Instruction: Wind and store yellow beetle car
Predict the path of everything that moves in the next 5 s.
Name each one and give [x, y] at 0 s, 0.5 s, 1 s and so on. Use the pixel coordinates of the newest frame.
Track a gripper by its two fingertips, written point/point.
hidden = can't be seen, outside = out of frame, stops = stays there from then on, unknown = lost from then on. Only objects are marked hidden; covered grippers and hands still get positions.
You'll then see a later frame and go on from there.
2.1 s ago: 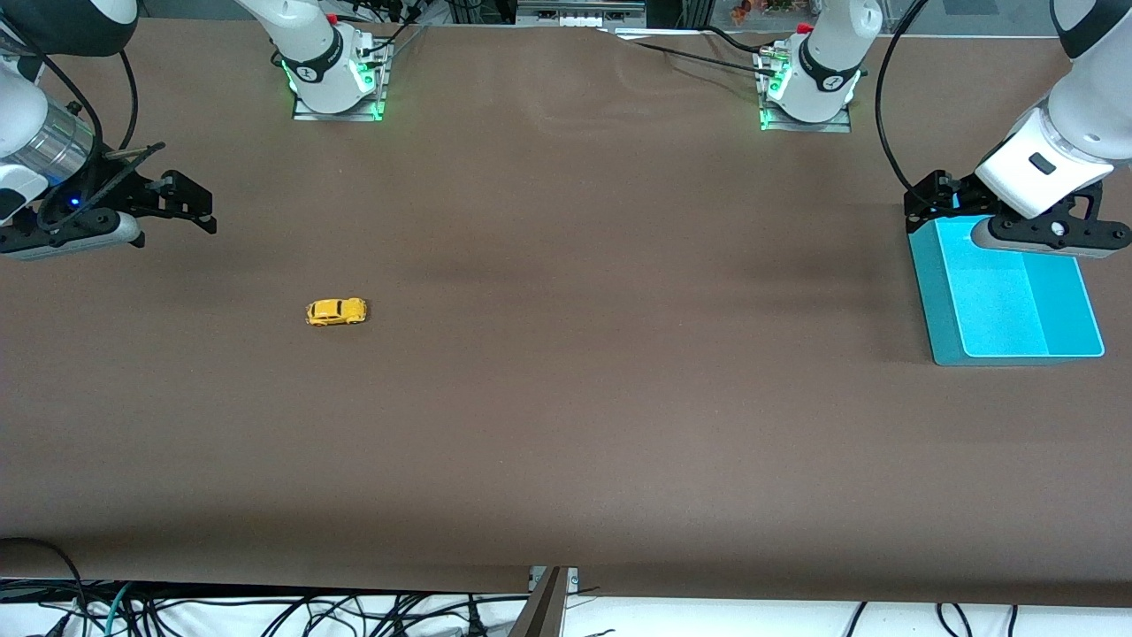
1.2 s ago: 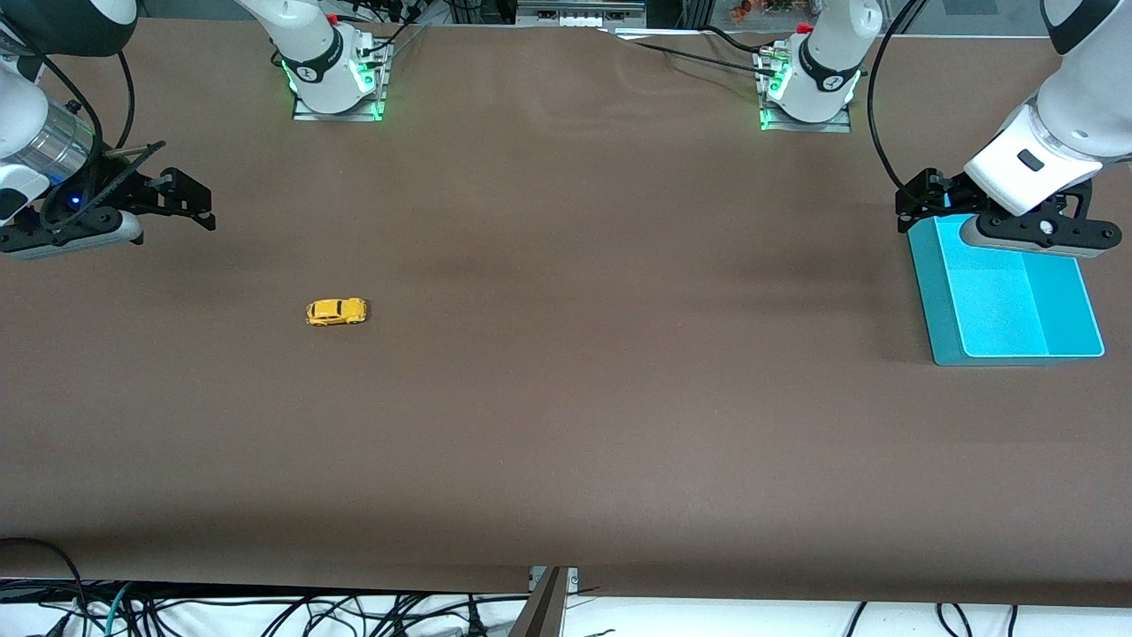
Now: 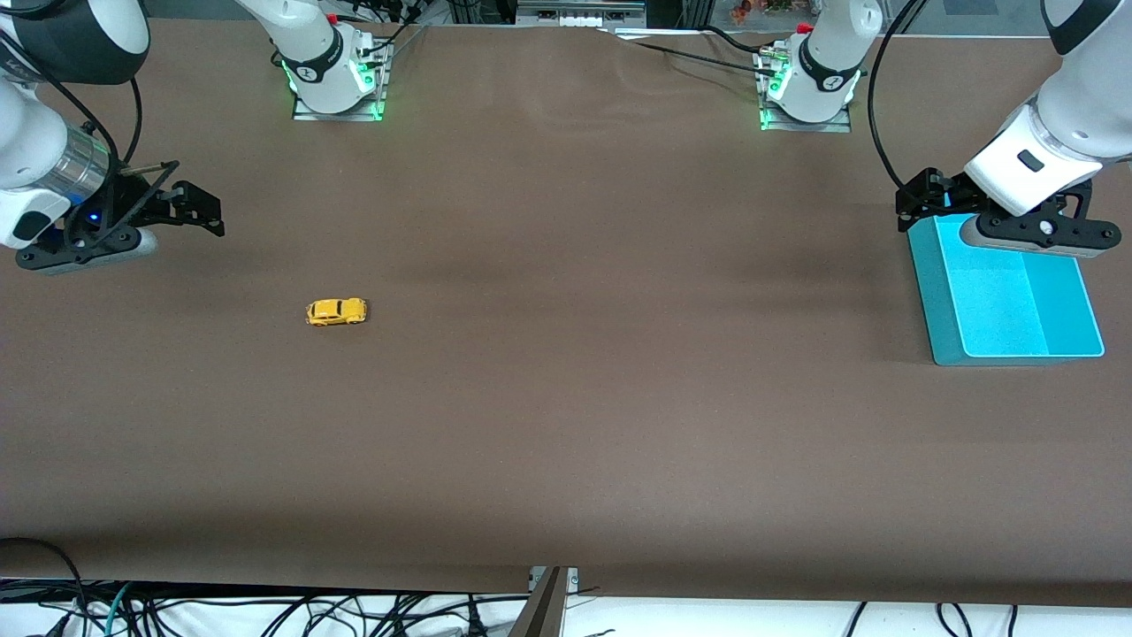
robot's right gripper: [155, 244]/[219, 231] [157, 245]/[220, 232] [159, 243]/[222, 230] [199, 251]/[253, 224] [258, 295]/[283, 248] [292, 326]/[303, 280] [315, 332]/[323, 290] [320, 331]/[325, 292] [323, 326]/[327, 292] stops

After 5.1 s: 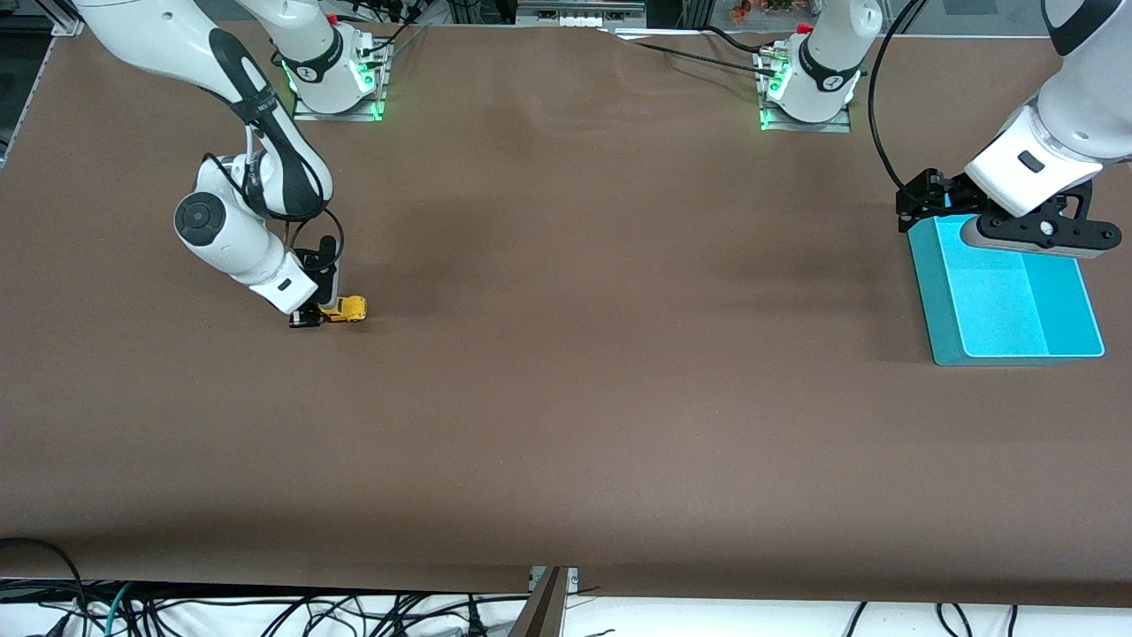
yellow beetle toy car: [338, 310] [331, 310] [306, 310] [282, 311] [265, 311] [306, 306] [444, 292] [583, 279] [723, 264] [864, 248] [879, 246]
robot's left gripper: [904, 225]/[976, 233] [904, 225]/[976, 233] [905, 225]/[976, 233] [905, 225]/[977, 233] [905, 225]/[977, 233] [905, 225]/[977, 233] [905, 225]/[977, 233] [905, 225]/[977, 233] [905, 225]/[977, 233] [905, 223]/[976, 230] [887, 201]/[957, 211]
robot's right gripper: [324, 319]/[326, 298] [317, 320]/[318, 300] [294, 322]/[295, 302] [269, 323]/[269, 303] [247, 324]/[247, 304] [251, 325]/[251, 296] [244, 337]/[243, 294] [206, 338]/[210, 290] [182, 329]/[190, 278] [151, 311]/[165, 257] [124, 298]/[150, 244]

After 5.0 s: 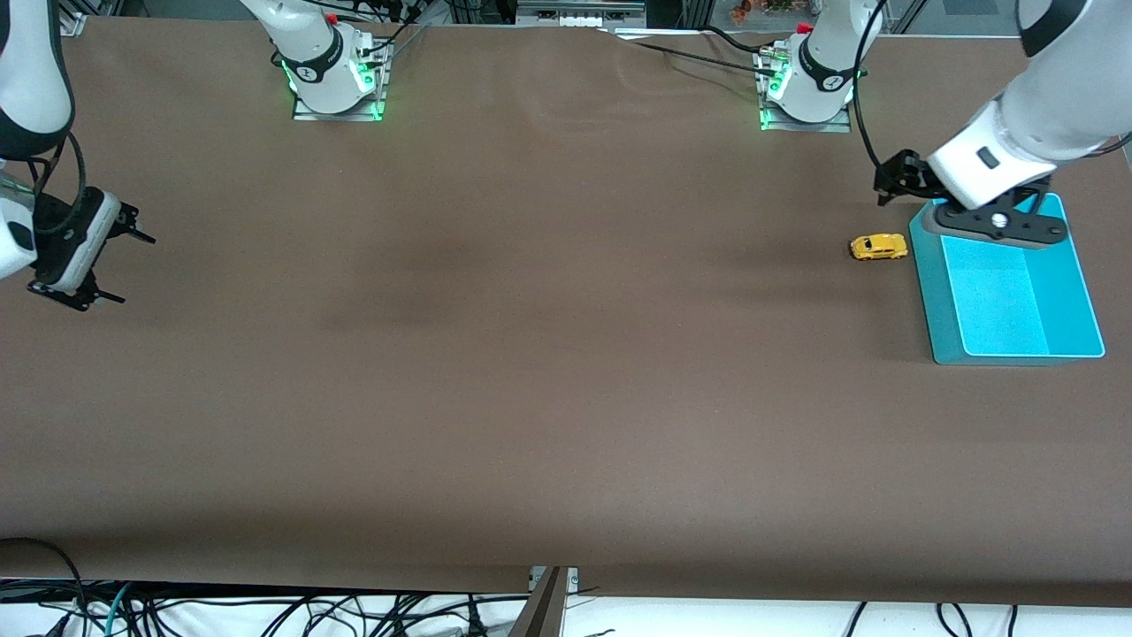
yellow beetle toy car: [879, 246] [879, 246] [879, 246] [879, 247] [879, 247] [878, 252] [886, 262] [916, 271] [992, 264] [988, 266] [981, 269]
robot's left gripper: [885, 199]/[954, 210] [853, 189]/[905, 219] [860, 216]/[891, 257] [878, 221]/[895, 263] [886, 228]/[898, 269] [884, 241]/[891, 266] [882, 253]/[888, 275] [923, 259]/[931, 284] [1003, 251]/[1008, 277] [990, 255]/[995, 278] [993, 258]/[1000, 293]
robot's right gripper: [122, 298]/[149, 244] [98, 271]/[152, 227] [110, 219]/[179, 198] [103, 203]/[175, 195] stops

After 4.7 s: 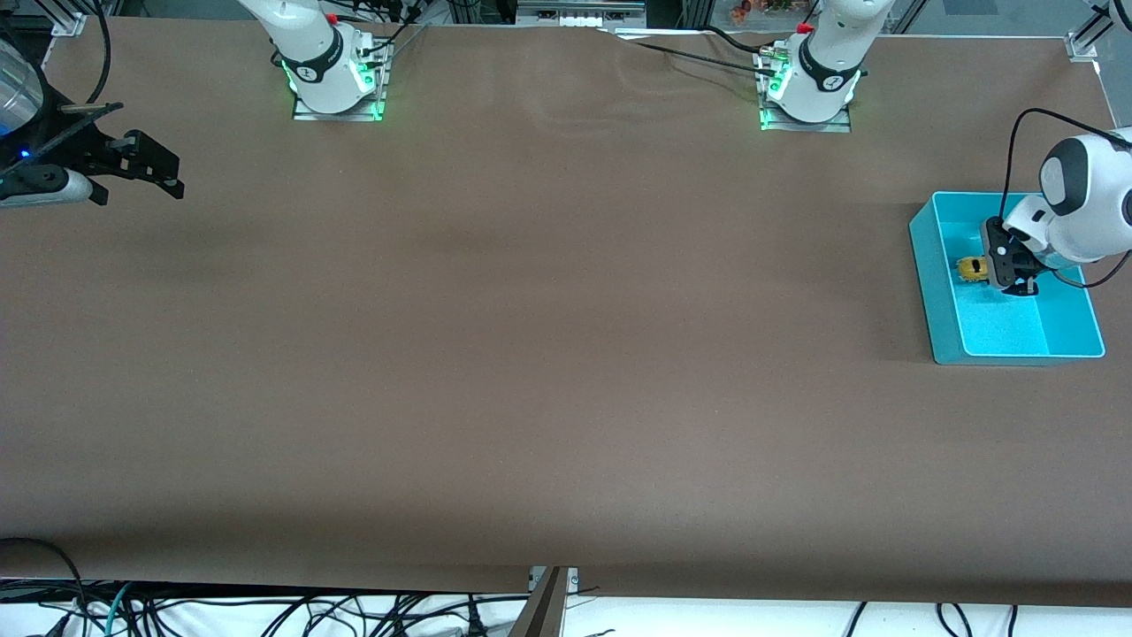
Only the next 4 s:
robot's left gripper: [990, 258]/[995, 280] [1005, 262]/[1015, 307] [1024, 245]/[1044, 299] [993, 236]/[1037, 287] [962, 227]/[1017, 273] [932, 244]/[994, 275] [932, 244]/[1001, 258] [926, 214]/[994, 221] [923, 215]/[988, 216]

